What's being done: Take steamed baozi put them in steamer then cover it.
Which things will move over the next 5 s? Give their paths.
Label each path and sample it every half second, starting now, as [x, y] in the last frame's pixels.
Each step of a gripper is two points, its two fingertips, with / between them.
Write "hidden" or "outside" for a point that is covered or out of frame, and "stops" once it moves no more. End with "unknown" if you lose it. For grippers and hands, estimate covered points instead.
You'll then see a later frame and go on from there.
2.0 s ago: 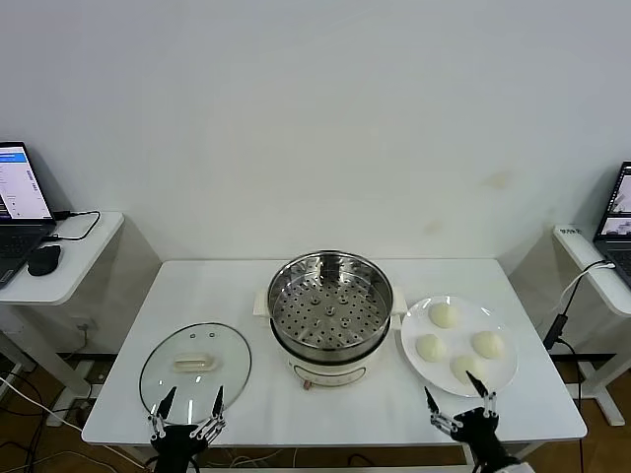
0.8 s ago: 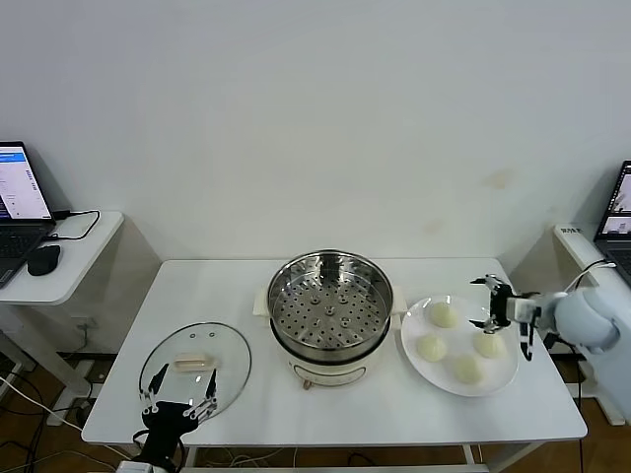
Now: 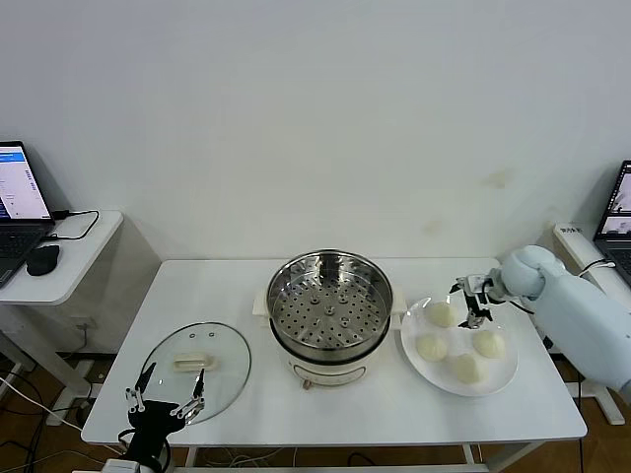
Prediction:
white baozi: [444, 314] [444, 314] [444, 314] [444, 309] [444, 283] [406, 246] [344, 260] [326, 276] stops
robot's right gripper: [450, 296]/[457, 327] [444, 301]/[451, 330] [443, 304]/[448, 327] [444, 299]/[449, 320] [444, 260]/[449, 283] [385, 234]/[394, 259] [327, 258]/[344, 278] [318, 270]/[339, 283] [315, 271]/[338, 280] [314, 267]/[345, 282] [356, 240]/[379, 269]

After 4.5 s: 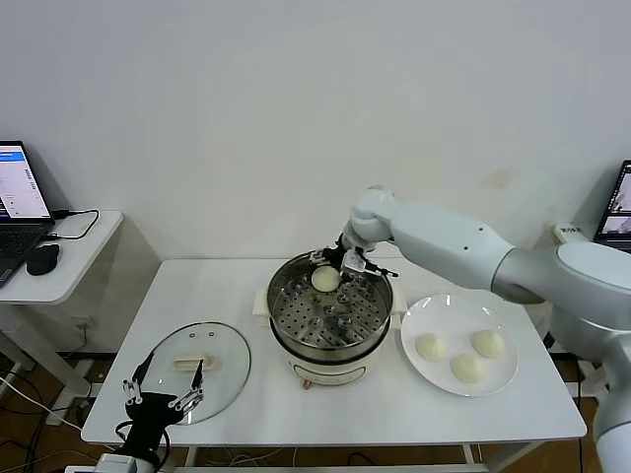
white baozi: [431, 347] [431, 347] [431, 347] [431, 347] [431, 347] [431, 347] [432, 345] [438, 321] [414, 284] [351, 269] [305, 297]
robot's left gripper: [153, 356]/[201, 362] [155, 352]/[203, 359] [154, 350]/[201, 356] [148, 352]/[196, 357] [147, 353]/[194, 358] [146, 354]/[193, 358] [147, 354]/[194, 358] [148, 350]/[196, 354] [148, 345]/[196, 350] [142, 343]/[190, 346] [143, 342]/[191, 345]
robot's right gripper: [314, 267]/[345, 282] [356, 240]/[379, 269] [427, 267]/[441, 303] [451, 305]/[463, 341] [441, 327]/[453, 362] [431, 334]/[441, 365] [433, 339]/[440, 361] [446, 310]/[451, 331] [413, 258]/[417, 281] [342, 261]/[343, 283] [306, 289]/[307, 310]

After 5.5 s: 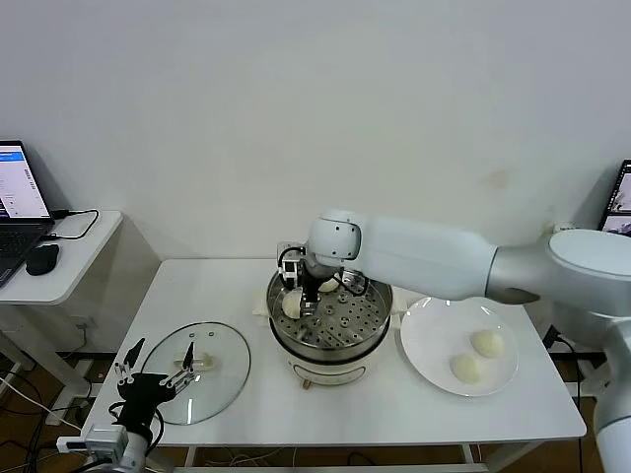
white baozi: [468, 369] [468, 369] [468, 369] [468, 369] [468, 369] [469, 368] [469, 358] [469, 317] [403, 260] [343, 293] [330, 322]
robot's right gripper: [303, 283]/[304, 315] [353, 257]/[360, 293] [440, 284]/[453, 321] [470, 326]/[485, 363] [472, 349]/[486, 385] [467, 354]/[477, 385] [468, 354]/[475, 375] [465, 303]/[470, 325] [396, 252]/[404, 274] [336, 288]/[353, 307] [319, 321]/[342, 335]

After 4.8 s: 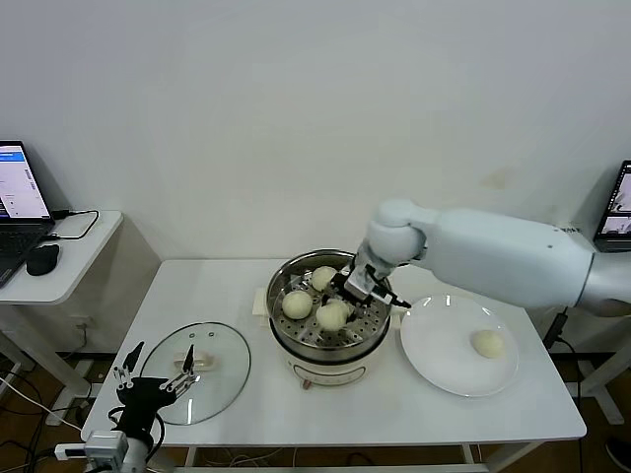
white baozi: [332, 315] [327, 331] stops
white baozi: [488, 343] [488, 343] [488, 343] [488, 343] [488, 343] [488, 343] [488, 342] [487, 330] [474, 278] [398, 256] [362, 284]
robot's right gripper: [324, 310]/[346, 326] [314, 323]/[344, 337] [321, 296]/[356, 317] [409, 268]/[430, 302] [476, 298]/[489, 334] [495, 318]/[505, 352] [490, 330]/[496, 358] [487, 328]/[492, 350] [476, 269]/[479, 292] [403, 246]/[404, 272] [368, 274]/[368, 298]

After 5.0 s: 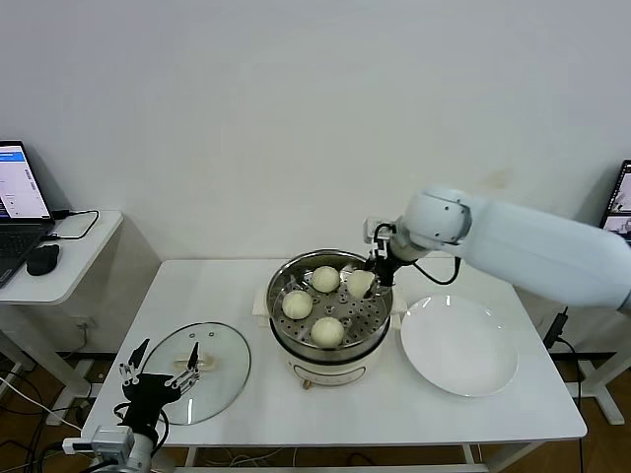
white baozi: [362, 284] [357, 302] stops
robot's left gripper: [149, 341]/[196, 344] [147, 340]/[195, 344] [147, 340]/[195, 343] [148, 341]/[196, 344] [149, 345]/[196, 347] [133, 349]/[180, 358] [163, 363]/[185, 385] [175, 359]/[186, 382] [177, 342]/[185, 365] [180, 328]/[188, 351] [184, 329]/[191, 346]
robot's right gripper: [368, 274]/[368, 298] [363, 291]/[361, 315] [363, 281]/[360, 315] [364, 260]/[353, 294] [381, 255]/[355, 283] [468, 301]/[430, 312] [524, 350]/[481, 353] [531, 369]/[487, 370] [531, 380]/[487, 380] [524, 384]/[481, 384] [519, 385]/[476, 386]

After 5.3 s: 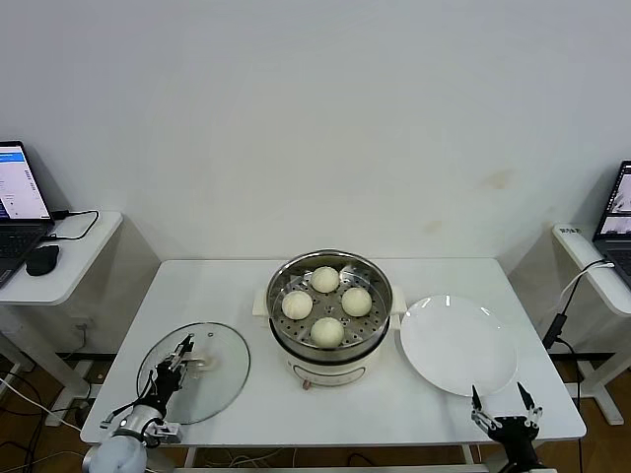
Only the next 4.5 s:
glass lid with cream handle: [193, 373] [180, 360] [197, 341] [237, 321] [276, 301] [300, 298] [320, 301] [329, 303] stops
robot's left gripper: [188, 335]/[191, 344] [178, 332]/[179, 334] [146, 291]/[148, 293] [190, 262]/[192, 265] [260, 253]/[261, 256] [305, 246]/[306, 249] [324, 253]/[325, 256] [326, 258]/[326, 261] [326, 261]/[327, 264] [322, 254]/[325, 273]
robot's right gripper: [517, 384]/[475, 386] [514, 381]/[471, 384] [506, 380]/[464, 384] [494, 378]/[453, 384] [488, 378]/[446, 384] [488, 378]/[447, 385] [485, 380]/[445, 386] [483, 381]/[442, 388] [481, 381]/[440, 388] [477, 383]/[436, 390]

